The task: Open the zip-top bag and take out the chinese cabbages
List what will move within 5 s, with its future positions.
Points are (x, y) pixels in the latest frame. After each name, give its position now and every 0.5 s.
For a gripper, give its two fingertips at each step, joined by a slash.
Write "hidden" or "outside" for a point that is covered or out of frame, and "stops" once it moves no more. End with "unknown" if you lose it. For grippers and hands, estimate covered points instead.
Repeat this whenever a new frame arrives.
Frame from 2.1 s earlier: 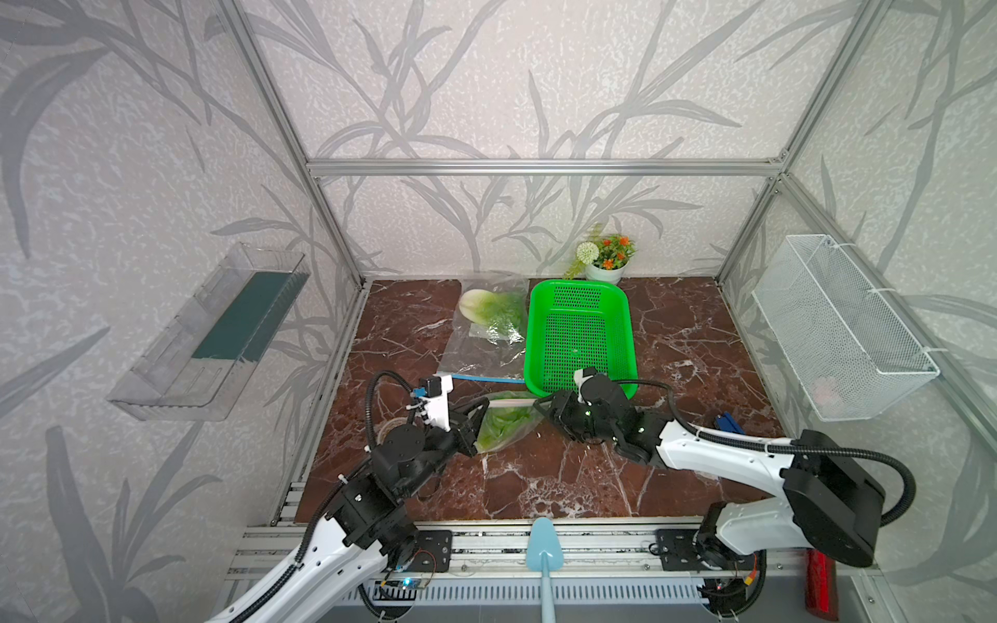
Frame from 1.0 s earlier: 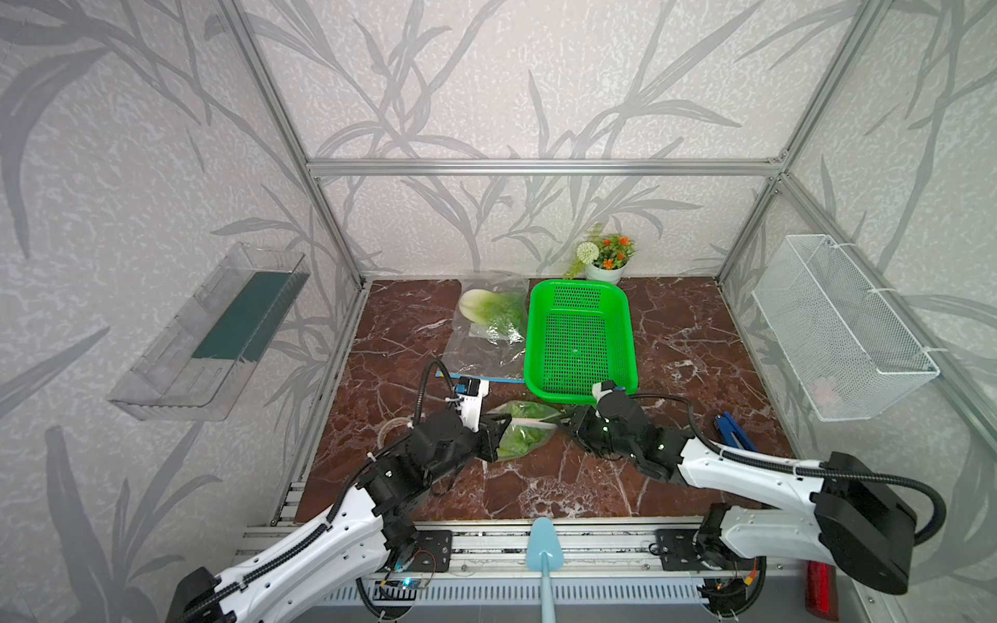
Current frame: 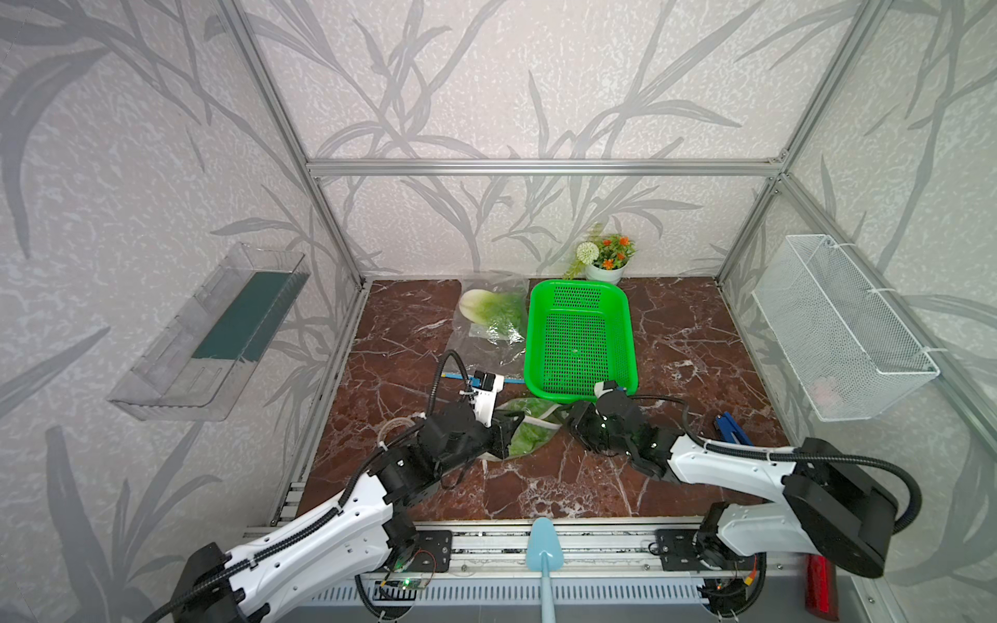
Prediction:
robot's left gripper: (523, 414)/(523, 414) (514, 409)/(516, 410) (507, 357)/(521, 362) (540, 404)/(552, 409) (517, 403)/(530, 406) (516, 398)/(530, 400) (514, 410)/(523, 411) (494, 405)/(494, 405) (502, 393)/(502, 393) (522, 393)/(522, 393) (520, 390)/(520, 390)
robot's right gripper: (555, 411)/(565, 424) (545, 418)/(545, 419) (555, 399)/(556, 399) (546, 390)/(548, 390) (544, 392)/(546, 392) (540, 396)/(541, 396) (539, 396)/(540, 395) (553, 395)/(554, 395) (548, 404)/(578, 398) (552, 399)/(569, 397) (529, 424)/(553, 425)

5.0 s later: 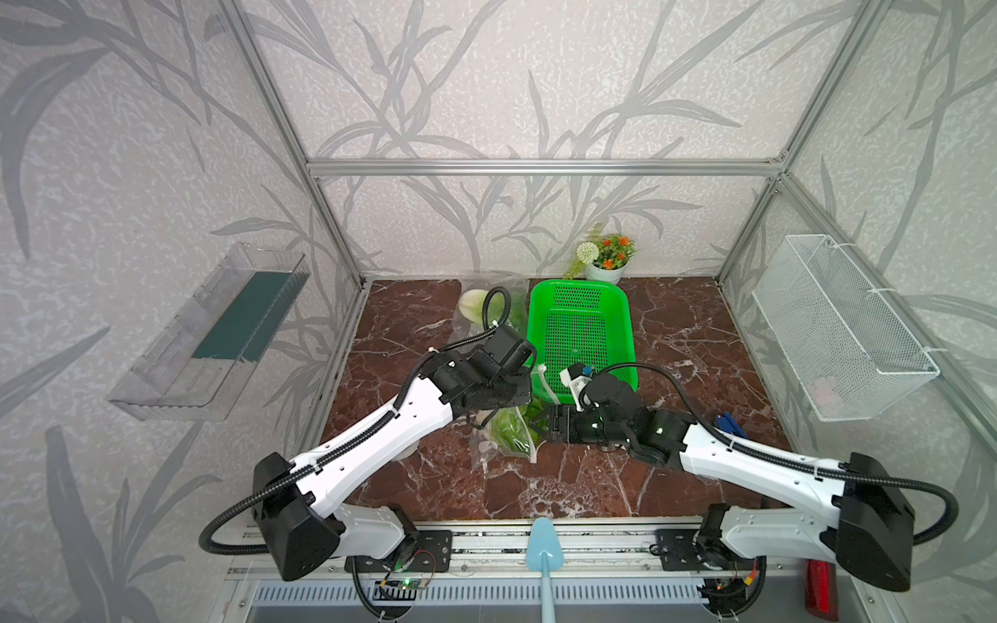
clear zip-top bag with pale zipper: (508, 424) (500, 420) (500, 419) (498, 414) (513, 413) (523, 428) (534, 426) (543, 419) stops
leafy chinese cabbage: (516, 427) (513, 426) (513, 424) (511, 421) (523, 410) (534, 415) (548, 403) (561, 399) (569, 399) stops
robot's left gripper: (520, 390)/(520, 390) (522, 390)/(522, 390) (528, 390)/(528, 390) (527, 392)/(527, 392) (521, 383)/(521, 383) (525, 384)/(525, 384) (533, 387)/(533, 387) (541, 390)/(541, 390) (532, 387)/(532, 387) (534, 372)/(534, 372) (534, 372)/(534, 372)
robot's right gripper: (529, 424)/(553, 425) (517, 424)/(545, 428) (516, 413)/(532, 418) (518, 410)/(520, 410) (528, 405)/(530, 405) (541, 423)/(543, 422) (560, 403)/(562, 403) (560, 392)/(562, 393) (577, 404)/(579, 404) (572, 408)/(574, 407) (580, 402)/(581, 401)

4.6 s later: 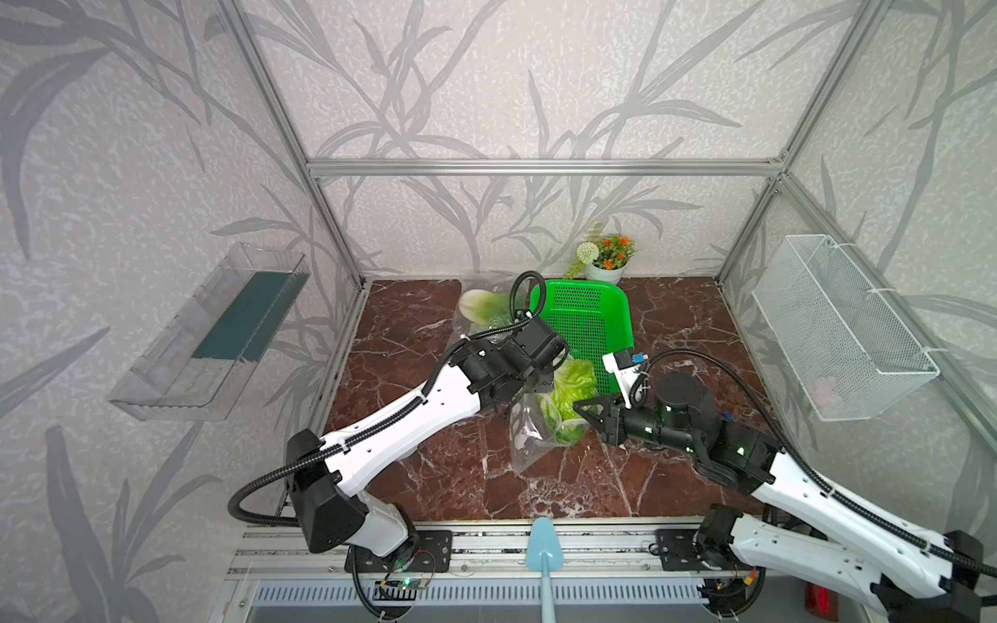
clear zip-top bag with pale zipper: (545, 421) (550, 416) (555, 411) (554, 407) (553, 410) (558, 416) (561, 414) (556, 400) (546, 384) (548, 381) (551, 378)
leafy chinese cabbage: (569, 397) (569, 394) (569, 390) (566, 389) (564, 393) (569, 392) (569, 381) (562, 364) (552, 356) (555, 354) (560, 350)
robot's left gripper: (533, 370)/(533, 370) (535, 370)/(535, 370) (531, 362)/(531, 362) (531, 353)/(531, 353) (533, 346)/(533, 346) (535, 372)/(535, 372) (526, 360)/(526, 360) (526, 353)/(526, 353) (515, 342)/(515, 342) (523, 345)/(523, 345) (530, 355)/(530, 355)
robot's right gripper: (574, 406)/(575, 406) (578, 399)/(580, 398) (577, 404)/(578, 402) (575, 414)/(576, 412) (574, 419)/(574, 417) (582, 419)/(583, 417) (586, 396)/(587, 394) (577, 375)/(578, 374) (571, 385)/(573, 384) (553, 394)/(570, 378) (565, 376)/(568, 374)

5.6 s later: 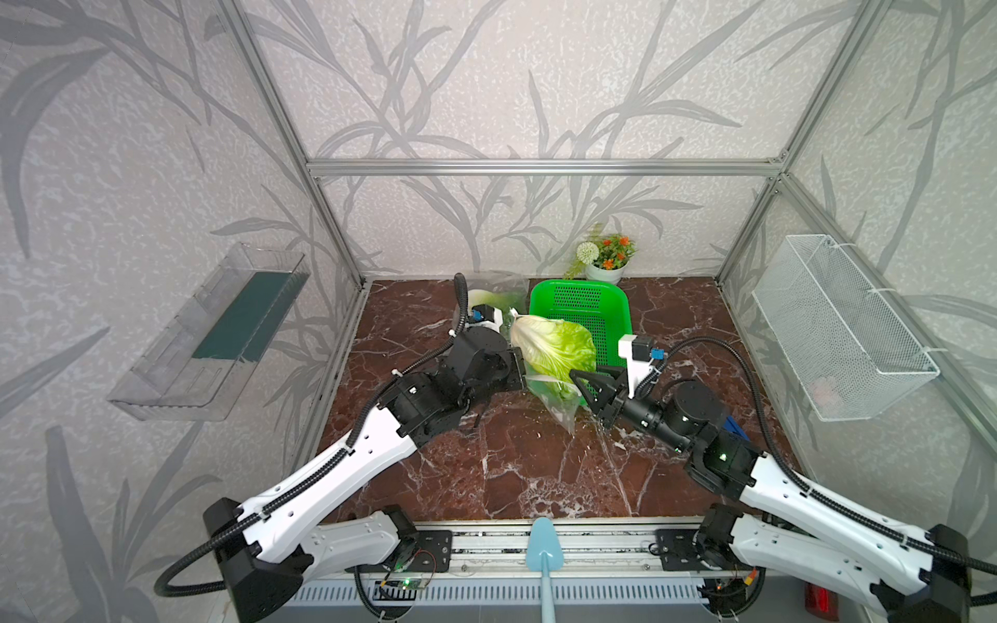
clear zip-top bag with pale zipper: (551, 383) (548, 385) (549, 382) (546, 372) (541, 360) (544, 356) (523, 346) (502, 353) (495, 371) (492, 375) (490, 379)
leafy chinese cabbage: (555, 349) (547, 347) (551, 351) (552, 350) (549, 349) (555, 346) (546, 331) (535, 341) (534, 363) (548, 362) (562, 362)
robot's left gripper: (522, 357)/(522, 357) (520, 362)/(520, 362) (513, 360)/(513, 360) (507, 355)/(507, 355) (490, 330)/(490, 330) (506, 322)/(506, 322) (506, 305)/(506, 305) (531, 314)/(531, 314) (535, 329)/(535, 329) (536, 332)/(536, 332) (527, 335)/(527, 335)
robot's right gripper: (572, 371)/(578, 365) (558, 367)/(568, 359) (569, 367)/(570, 366) (574, 367)/(574, 366) (568, 372)/(568, 370) (580, 368)/(580, 366) (564, 336)/(565, 334) (541, 356)/(543, 355) (548, 374)/(568, 359) (551, 350)/(554, 349) (569, 350)/(570, 349)

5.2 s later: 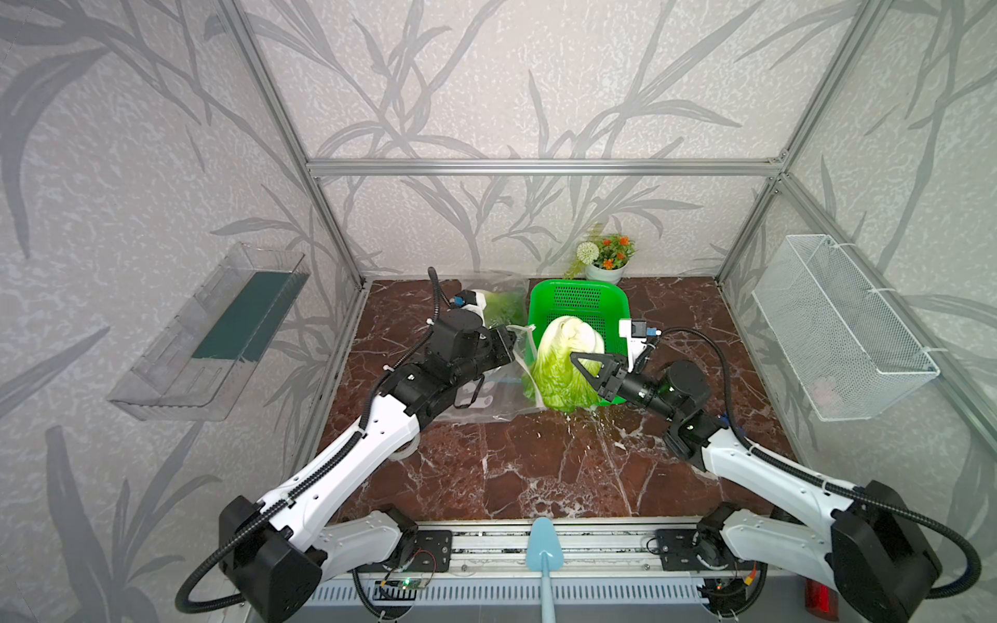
clear zip-top bag with pale zipper: (489, 380) (464, 349) (419, 336) (407, 332) (407, 333) (405, 334) (401, 337) stops
leafy chinese cabbage: (567, 361) (584, 322) (569, 344) (565, 349) (565, 358) (561, 362) stops
robot's left gripper: (513, 334)/(513, 334) (459, 332)/(459, 332) (412, 299)/(412, 299) (408, 293)/(408, 293) (422, 305)/(422, 305) (426, 306)/(428, 306) (426, 306)/(434, 309) (432, 337)/(443, 334) (437, 358)/(450, 350) (435, 365)/(449, 355) (433, 370)/(448, 361)
robot's right gripper: (571, 355)/(572, 354) (591, 313)/(593, 313) (569, 331)/(571, 331) (564, 337)/(566, 337) (563, 342)/(574, 342) (562, 339)/(583, 338) (581, 323)/(606, 316) (584, 339)/(607, 329) (581, 344)/(602, 332) stops

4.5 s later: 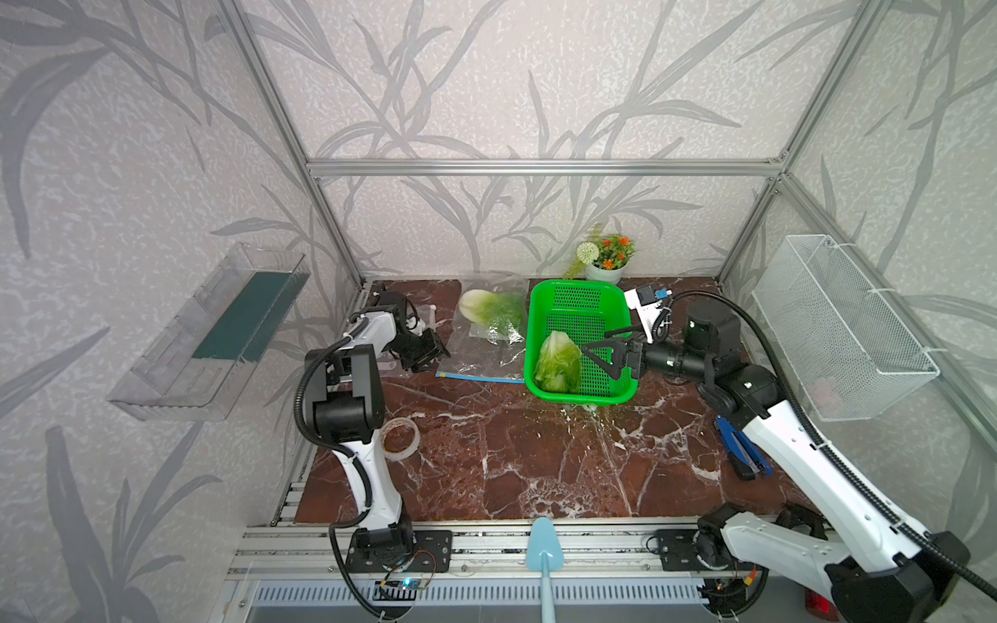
clear zip-top bag with blue zipper: (488, 330) (488, 330) (489, 330) (488, 330) (488, 330) (485, 338) (481, 347) (470, 358) (459, 369) (458, 384) (460, 401)
pale green chinese cabbage: (492, 310) (492, 310) (492, 310) (489, 315) (487, 320) (482, 331) (477, 343) (465, 357) (453, 371) (454, 387) (458, 403)
robot's left gripper: (435, 365)/(449, 355) (434, 370)/(448, 361) (446, 366)/(457, 358) (463, 367)/(464, 366) (473, 354)/(473, 354) (471, 344)/(471, 344) (469, 353)/(469, 353) (468, 356)/(468, 356) (461, 350)/(469, 341) (454, 346)/(460, 339) (445, 363)/(453, 362)
robot's right gripper: (583, 347)/(604, 335) (584, 348)/(604, 336) (585, 349)/(605, 337) (585, 349)/(605, 336) (564, 369)/(586, 351) (513, 417)/(534, 385) (488, 396)/(509, 360) (479, 374)/(480, 372) (480, 379)/(481, 377) stops

